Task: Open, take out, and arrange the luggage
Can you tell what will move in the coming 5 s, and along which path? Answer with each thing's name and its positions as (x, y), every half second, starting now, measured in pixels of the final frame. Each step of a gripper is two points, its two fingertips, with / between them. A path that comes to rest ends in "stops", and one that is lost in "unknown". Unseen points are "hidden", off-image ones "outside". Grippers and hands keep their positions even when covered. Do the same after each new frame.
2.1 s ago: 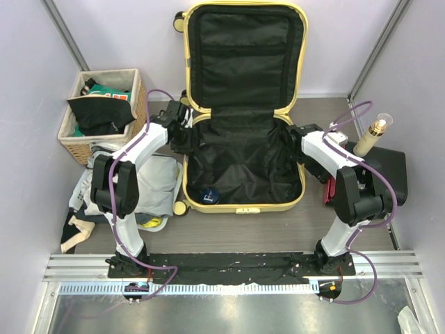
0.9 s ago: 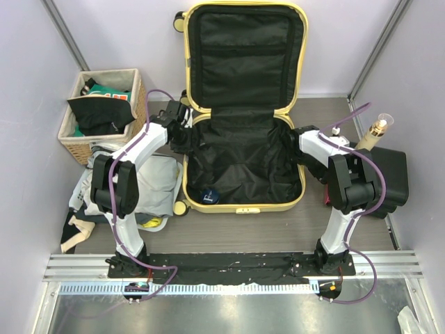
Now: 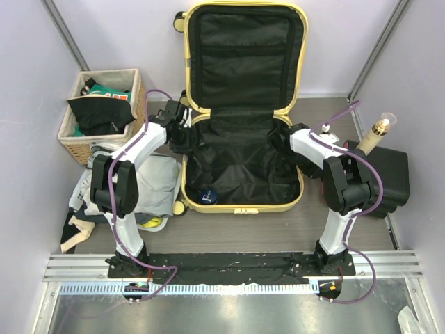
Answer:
robot's right gripper: (318, 172)/(323, 176) (315, 170)/(320, 175) (303, 161)/(315, 170) (297, 153)/(312, 160) (250, 170)/(267, 162) (239, 192)/(251, 178) (237, 200)/(247, 186) (249, 189)/(250, 188) (244, 152)/(245, 152) (233, 170)/(248, 160) (238, 168)/(255, 157)

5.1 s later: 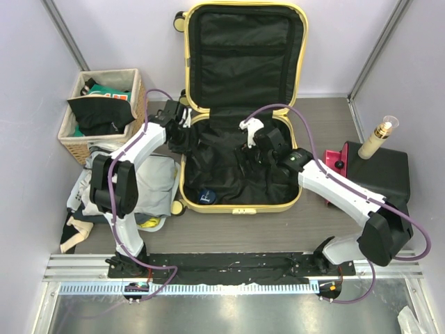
small round blue jar: (207, 197) (207, 197) (207, 197) (206, 198) hidden hidden hidden (220, 176) hidden (220, 175) (223, 174)
robot's right gripper: (239, 166)/(256, 156) (221, 167)/(235, 157) (212, 196)/(222, 184) (211, 208)/(221, 196) (203, 207)/(213, 195) (204, 204)/(214, 193) (227, 164)/(228, 163) (229, 183)/(241, 175) (215, 180)/(230, 174) (210, 178)/(226, 172) (211, 177)/(224, 172)

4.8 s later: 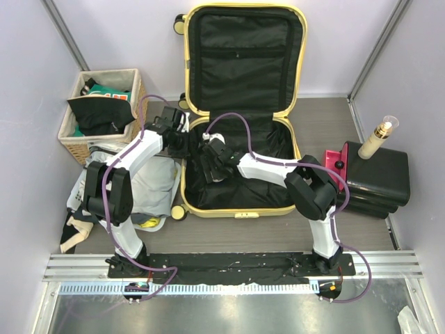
small round blue jar: (218, 175) (227, 173) hidden hidden hidden hidden (268, 162) (260, 170) (257, 173) stops
robot's right gripper: (210, 178)/(225, 172) (220, 175)/(234, 169) (287, 158)/(306, 157) (311, 172)/(330, 173) (317, 174)/(336, 175) (304, 169)/(322, 171) (262, 161)/(278, 160) (253, 164)/(273, 162) (294, 159)/(319, 162) (305, 169)/(330, 174) (302, 172)/(326, 178)

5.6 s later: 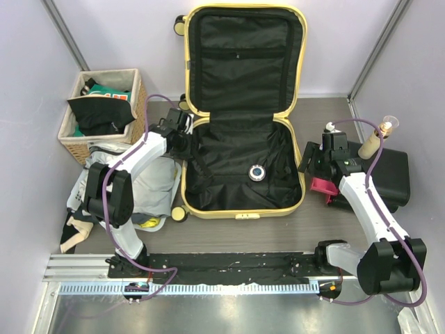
small round blue jar: (257, 173) (257, 173) (257, 173) (257, 173) (257, 173) hidden hidden (323, 174) (321, 180) (321, 180) (325, 180)
robot's right gripper: (299, 168)/(315, 173) (291, 163)/(306, 167) (255, 167)/(275, 163) (249, 173)/(268, 169) (250, 177)/(265, 173) (271, 150)/(289, 149) (311, 171)/(329, 174) (315, 173)/(336, 177) (311, 169)/(332, 172) (304, 148)/(312, 150) (304, 152)/(312, 154)

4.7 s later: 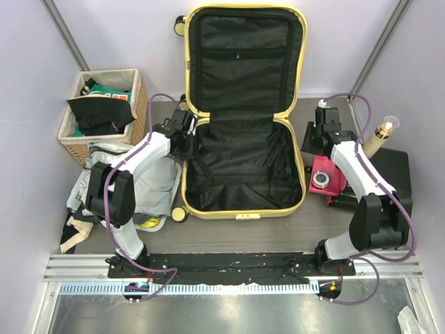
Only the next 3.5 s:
small round blue jar: (321, 180) (327, 180) (333, 181) (341, 183) hidden hidden hidden hidden
pink middle drawer with black knob: (325, 175) (330, 176) (335, 177) (344, 179) stops
robot's left gripper: (190, 160)/(191, 160) (190, 160)/(191, 160) (190, 160)/(191, 160) (191, 161)/(191, 161) (191, 161)/(193, 162) (181, 136)/(203, 138) (136, 95)/(164, 91) (118, 116)/(147, 110)
robot's right gripper: (303, 149)/(310, 150) (307, 154)/(315, 156) (318, 155)/(326, 156) (329, 160)/(338, 160) (317, 157)/(333, 157) (294, 125)/(315, 126) (307, 88)/(333, 90) (321, 108)/(351, 110)

